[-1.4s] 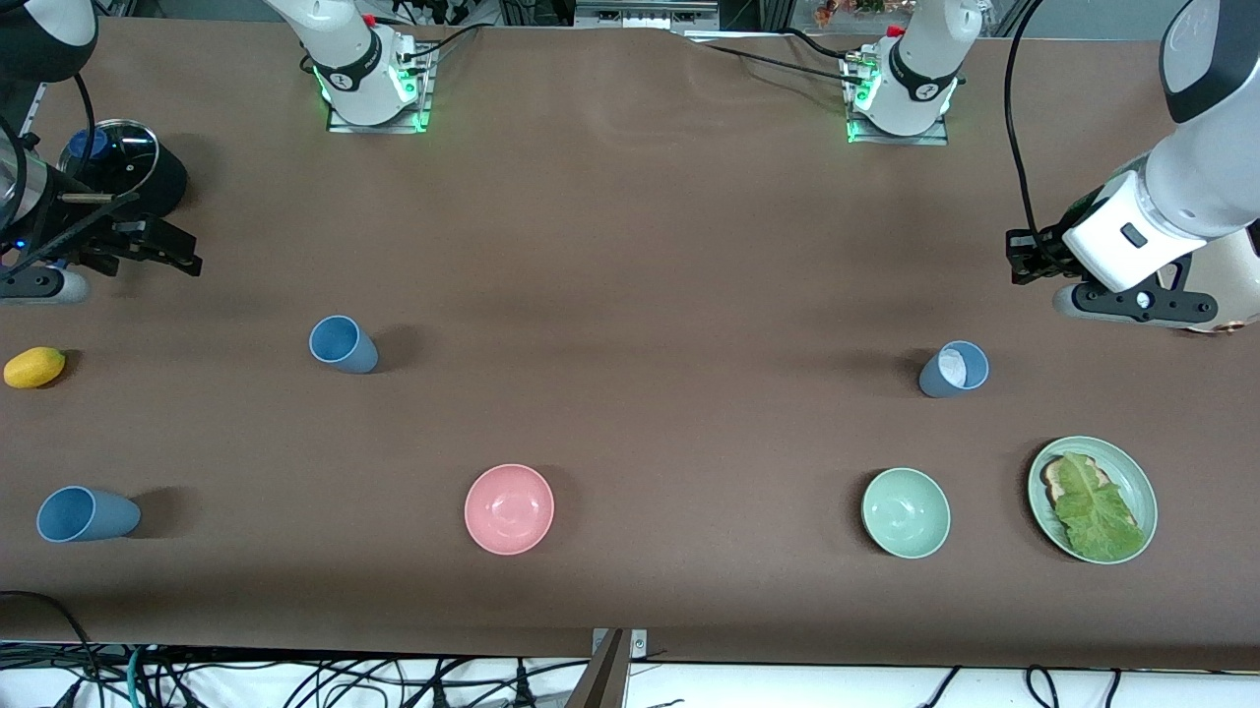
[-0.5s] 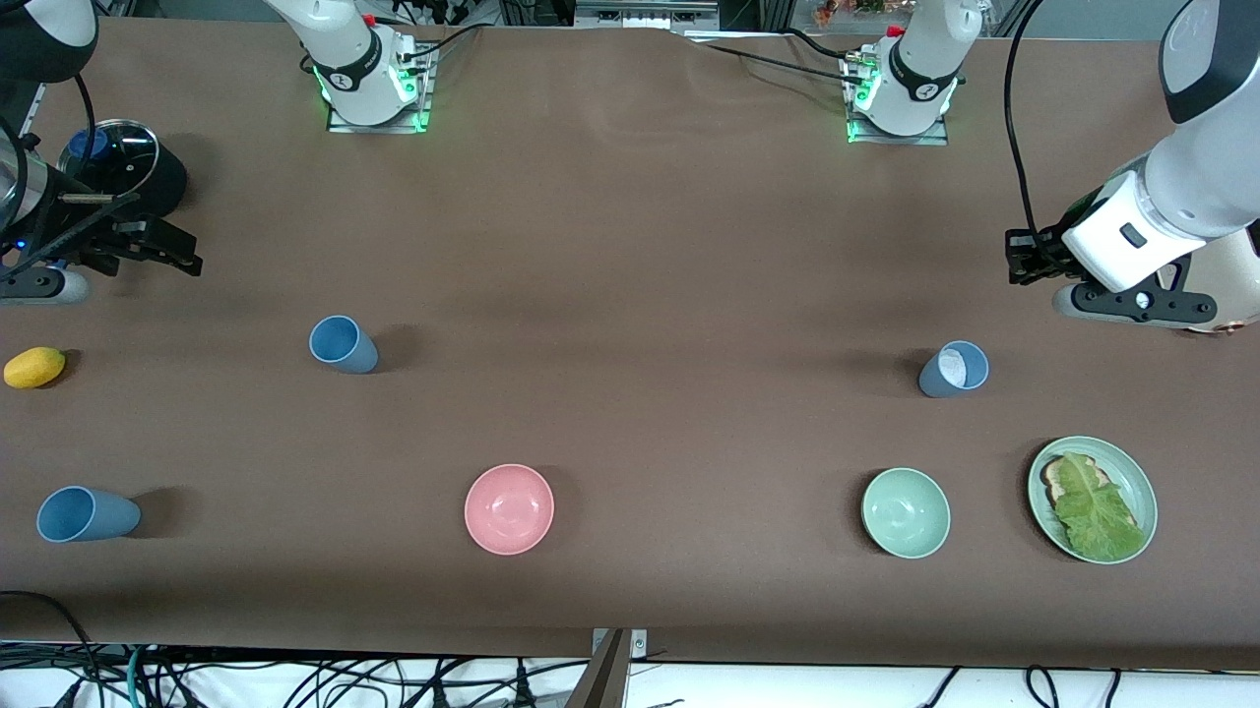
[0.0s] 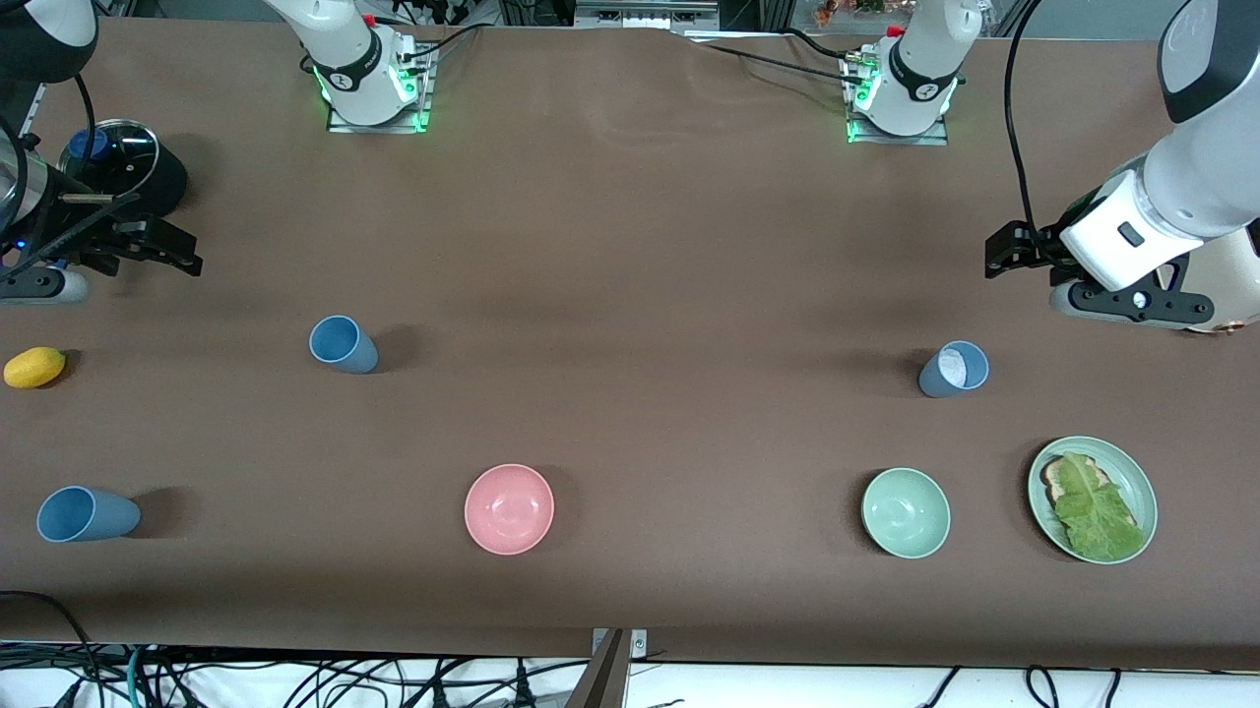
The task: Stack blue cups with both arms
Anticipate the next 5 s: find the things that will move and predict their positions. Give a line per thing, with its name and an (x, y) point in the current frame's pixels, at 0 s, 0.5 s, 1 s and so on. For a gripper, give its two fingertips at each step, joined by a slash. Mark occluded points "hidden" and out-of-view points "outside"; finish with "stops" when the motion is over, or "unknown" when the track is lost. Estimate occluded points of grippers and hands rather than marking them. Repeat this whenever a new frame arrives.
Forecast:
pale blue cup: (953, 368) (953, 368) (953, 368) (953, 368) (953, 368) (953, 368) (953, 367) (951, 365) (951, 364) (935, 363) (850, 353)
robot's left gripper: (989, 269)/(1048, 277) (986, 267)/(1061, 276) (987, 267)/(1061, 276) (987, 267)/(1061, 276) (1015, 277)/(1083, 285) (1005, 353)/(1067, 363) (972, 367)/(1029, 378) (950, 362)/(993, 371) (969, 370)/(973, 371) (955, 374)/(958, 375) (871, 366)/(874, 367)
robot's right gripper: (120, 269)/(196, 269) (120, 269)/(197, 269) (124, 271)/(200, 270) (128, 268)/(203, 266) (138, 275)/(213, 267) (175, 307)/(243, 299) (228, 341)/(288, 333) (251, 340)/(307, 332) (274, 342)/(327, 333) (299, 340)/(322, 336) (320, 337)/(323, 336)

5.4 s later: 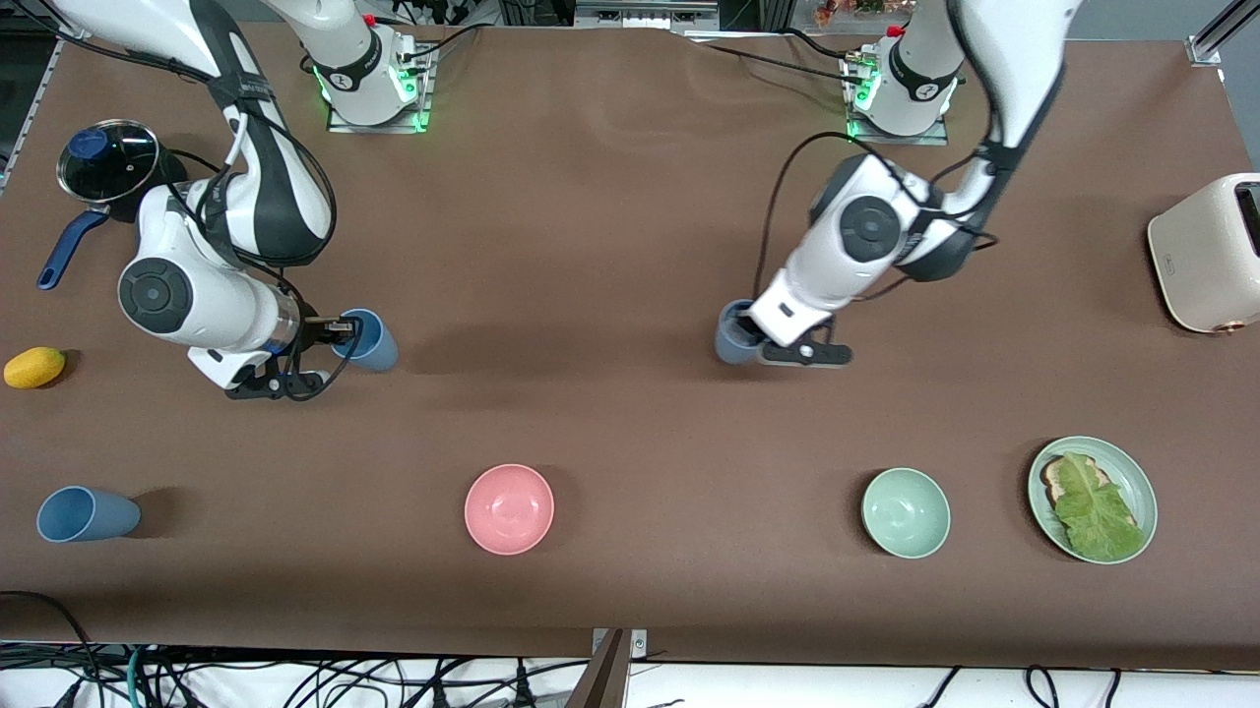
blue cup: (364, 340) (433, 336) (513, 326) (613, 315) (684, 317) (707, 321) (711, 322) (711, 326) stops
pale blue cup: (742, 332) (707, 346) stops
robot's left gripper: (760, 336)/(763, 336) (719, 341)/(734, 342) (735, 307)/(792, 309) (817, 290)/(886, 296) (893, 265)/(969, 279) (955, 244)/(1031, 262) (961, 237)/(1037, 252) stops
robot's right gripper: (335, 339)/(338, 339) (401, 334)/(405, 334) (486, 321)/(489, 322) (596, 298)/(599, 300) (669, 302)/(671, 304) (686, 307)/(689, 308) (690, 303)/(692, 305) (685, 307)/(699, 316) (655, 305)/(706, 328) (568, 296)/(624, 320) (463, 297)/(525, 314)

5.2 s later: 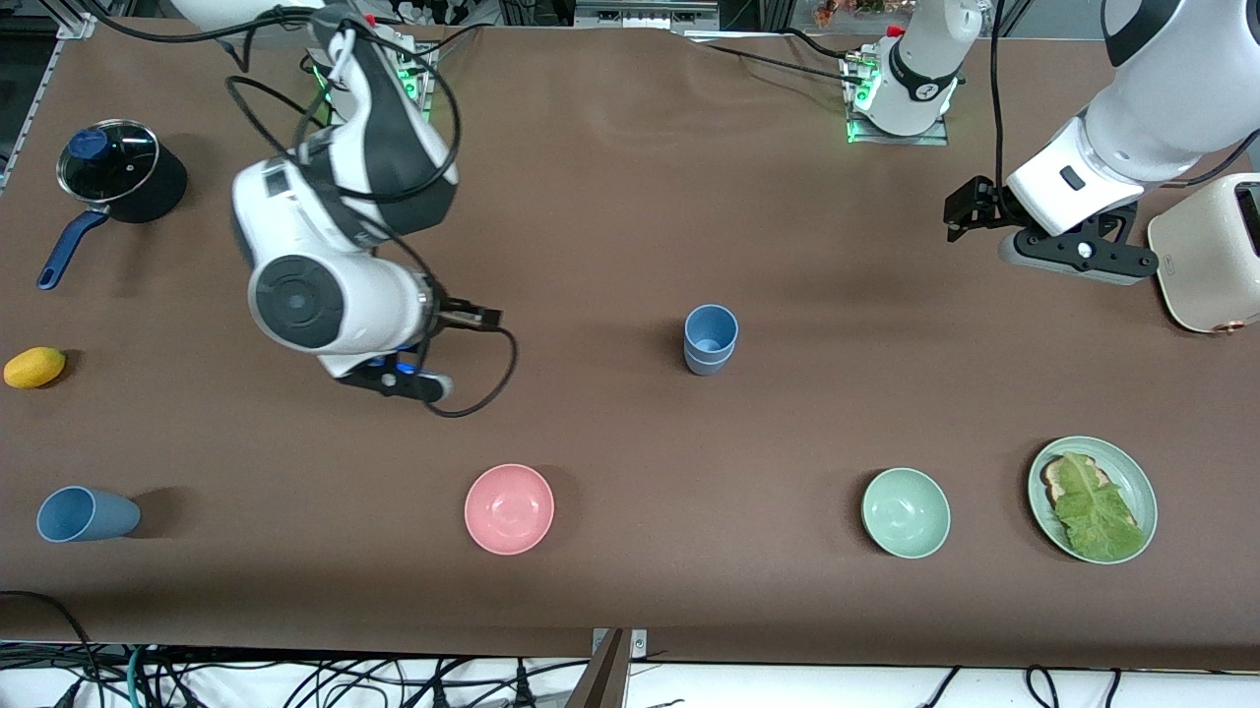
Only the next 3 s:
robot's right gripper: (423, 302)/(486, 316) (304, 309)/(371, 317) (191, 282)/(261, 281) (112, 238)/(190, 239) stops

